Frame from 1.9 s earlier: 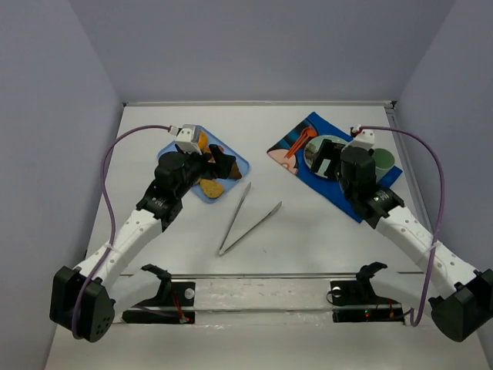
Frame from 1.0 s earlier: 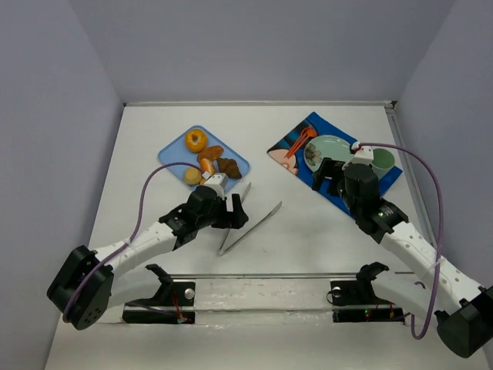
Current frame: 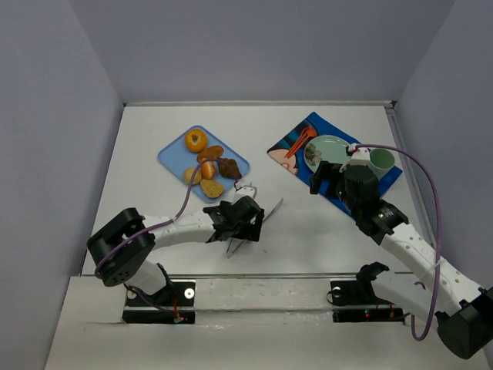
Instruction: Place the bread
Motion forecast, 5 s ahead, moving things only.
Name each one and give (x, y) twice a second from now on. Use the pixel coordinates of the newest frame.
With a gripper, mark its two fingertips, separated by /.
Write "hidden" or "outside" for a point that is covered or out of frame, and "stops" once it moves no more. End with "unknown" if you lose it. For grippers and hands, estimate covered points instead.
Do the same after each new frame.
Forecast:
metal tongs: (250, 218) (248, 220) (236, 197) (226, 180) (222, 178) (226, 178) (231, 170) (244, 161) (305, 147) (313, 158) (310, 154)
dark brown croissant: (229, 168) (229, 168) (229, 168) (229, 168) (229, 168) (229, 168) hidden (251, 151) (317, 137) (326, 155) (326, 156)
robot's left gripper: (233, 227)/(256, 233) (244, 224)/(251, 226) (247, 213)/(257, 216) (219, 185)/(233, 184) (214, 183)/(230, 181) (215, 186)/(232, 186) (223, 183)/(235, 182) (236, 161)/(248, 161) (301, 154)/(311, 157) (301, 160)/(316, 166) (298, 155)/(311, 160)
robot's right gripper: (311, 176)/(337, 178) (313, 174)/(340, 176) (314, 174)/(341, 175) (313, 176)/(339, 177) (312, 177)/(339, 178) (312, 177)/(339, 178) (313, 176)/(340, 178) (317, 175)/(344, 178) (322, 174)/(349, 177) stops

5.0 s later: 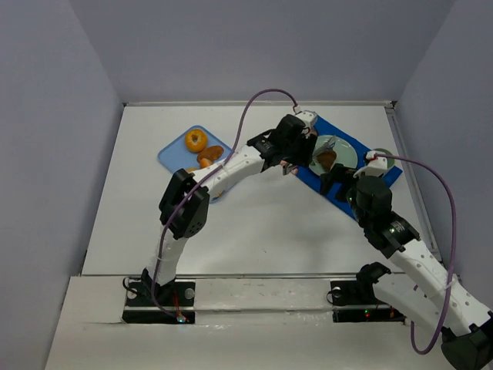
metal tongs: (310, 153) (243, 152) (212, 169) (210, 175) (212, 178) (228, 168) (290, 145) (303, 160) (304, 162) (306, 160) (306, 153)
small orange bread roll: (207, 167) hidden hidden hidden hidden hidden (301, 130) (313, 149) (313, 152) stops
robot's left gripper: (298, 155)/(311, 160) (232, 159)/(249, 159) (193, 182)/(211, 178) (202, 183)/(219, 180) (207, 186)/(218, 185) (217, 179)/(227, 178) (284, 148)/(292, 150) (296, 163)/(304, 166) (296, 167)/(307, 170) (296, 165)/(309, 169) (295, 154)/(309, 159)

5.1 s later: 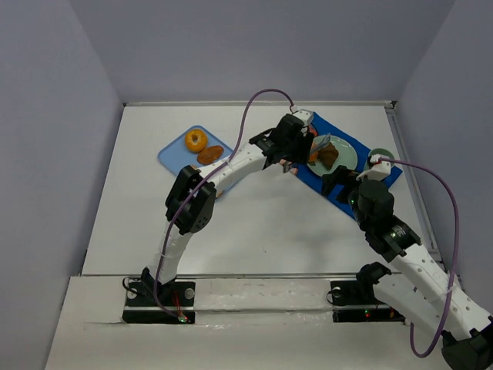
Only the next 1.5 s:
metal tongs: (306, 151) (300, 145) (284, 172) (268, 199)
robot's left gripper: (295, 154)/(309, 158) (288, 148)/(302, 152) (245, 175)/(261, 179) (241, 196)/(264, 203)

